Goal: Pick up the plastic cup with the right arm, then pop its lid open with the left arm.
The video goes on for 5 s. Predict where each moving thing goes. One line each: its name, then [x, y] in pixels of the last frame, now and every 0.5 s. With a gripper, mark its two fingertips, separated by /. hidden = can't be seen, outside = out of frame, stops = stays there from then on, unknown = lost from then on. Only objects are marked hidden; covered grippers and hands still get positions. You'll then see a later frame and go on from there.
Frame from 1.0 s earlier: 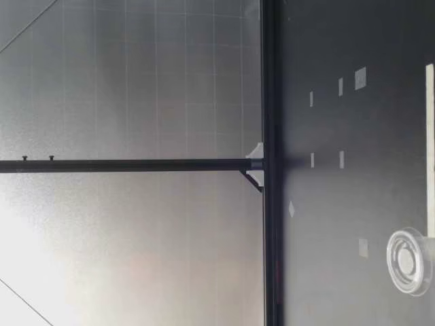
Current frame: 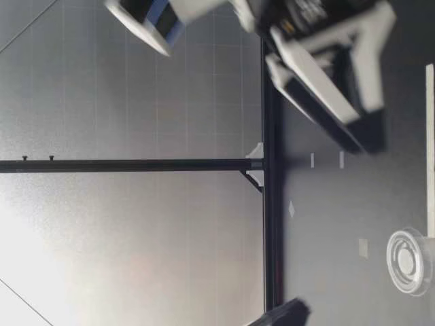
translucent plastic cup: [415, 262] [415, 262] [415, 262] [415, 264] [416, 268] [415, 263] [412, 259] [281, 225] [179, 196] [197, 186] [261, 185]
clear plastic lid: [406, 261] [406, 261] [406, 261] [406, 264] [408, 275] [408, 273] [408, 270] [271, 235] [163, 202] [162, 184] [180, 167]
right gripper: [377, 151]/[355, 151] [409, 199]/[389, 193] [434, 238]/[417, 228] [434, 241]/[422, 232] [434, 252]/[424, 241] [434, 256]/[427, 244] [434, 251]/[423, 240] [307, 225]/[308, 221] [202, 201]/[210, 200] [220, 191]/[224, 196] [290, 192]/[278, 198]
left gripper: [306, 307]/[298, 300] [354, 296]/[346, 289] [393, 288]/[385, 280] [400, 287]/[392, 279] [413, 289]/[405, 281] [411, 286]/[402, 278] [379, 292]/[371, 285] [230, 296]/[235, 294] [171, 262]/[181, 262] [157, 259]/[185, 256] [118, 257]/[188, 247]

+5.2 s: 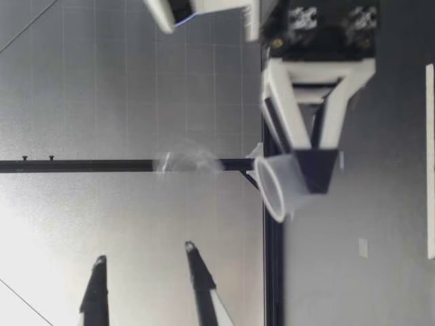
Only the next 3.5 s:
translucent plastic cup: [287, 185] [214, 182] [177, 189] [191, 199] [194, 200] [191, 202] stops
clear plastic lid: [188, 160] [317, 113] stops
right gripper: [318, 192]/[299, 198] [242, 191]/[256, 191] [196, 197]/[213, 200] [213, 206]/[227, 208] [216, 207]/[229, 210] [213, 209]/[226, 212] stops
left gripper: [103, 257]/[189, 243] [154, 280]/[209, 262] [205, 263]/[203, 255] [204, 270]/[202, 253] [206, 270]/[204, 253] stops

